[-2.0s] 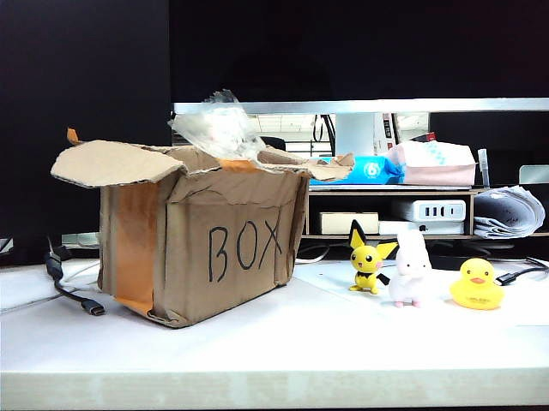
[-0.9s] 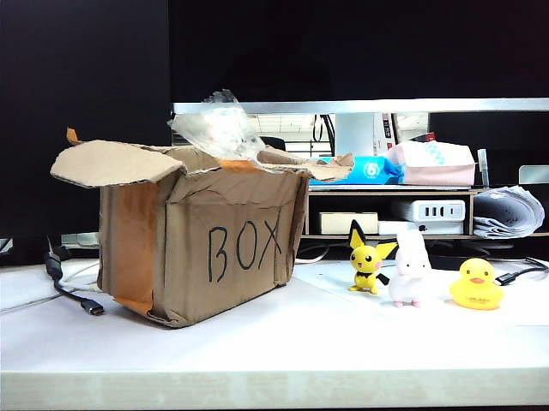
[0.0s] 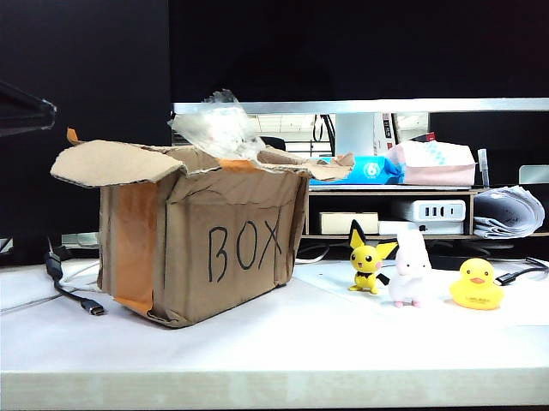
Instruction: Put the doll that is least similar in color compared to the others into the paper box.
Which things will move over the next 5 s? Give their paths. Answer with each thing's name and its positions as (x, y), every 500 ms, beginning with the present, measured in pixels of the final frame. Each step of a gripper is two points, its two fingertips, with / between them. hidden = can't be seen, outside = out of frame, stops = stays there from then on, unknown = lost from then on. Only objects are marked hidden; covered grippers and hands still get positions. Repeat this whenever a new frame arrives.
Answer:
robot's right gripper: outside outside outside (539, 69)/(541, 71) (467, 157)/(469, 158) (434, 186)/(436, 186) (424, 164)/(427, 164) (498, 201)/(501, 201) (421, 194)/(424, 195) (393, 220)/(453, 226) (379, 250)/(440, 254)

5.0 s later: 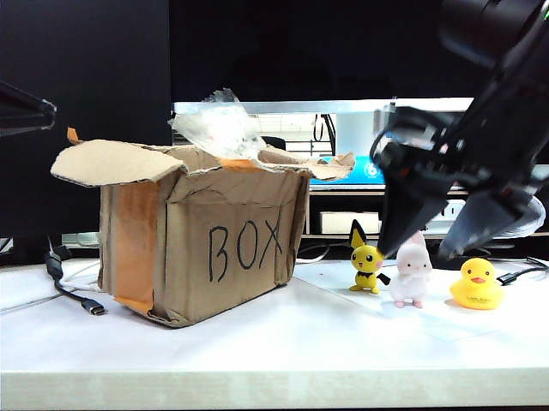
white and pink rabbit doll: (410, 270) (410, 270) (407, 270) (399, 208) (379, 90) (281, 103) (254, 117) (253, 121) hidden hidden hidden
robot's right gripper: (379, 250)/(440, 254) (373, 266)/(428, 269) (387, 265)/(408, 267) (384, 221)/(404, 225) (368, 64)/(387, 73) (269, 85)/(285, 99) (239, 107)/(257, 118) (239, 109)/(259, 122) (239, 110)/(261, 124) (261, 94)/(263, 95) (355, 65)/(357, 66)

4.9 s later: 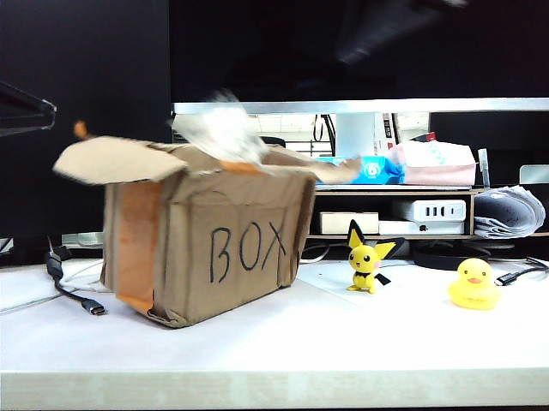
robot's left gripper: (56, 117)/(56, 117) (9, 138)/(9, 138) outside stops
robot's right gripper: (341, 58)/(343, 59) (432, 27)/(435, 27) outside outside outside outside outside outside outside outside outside

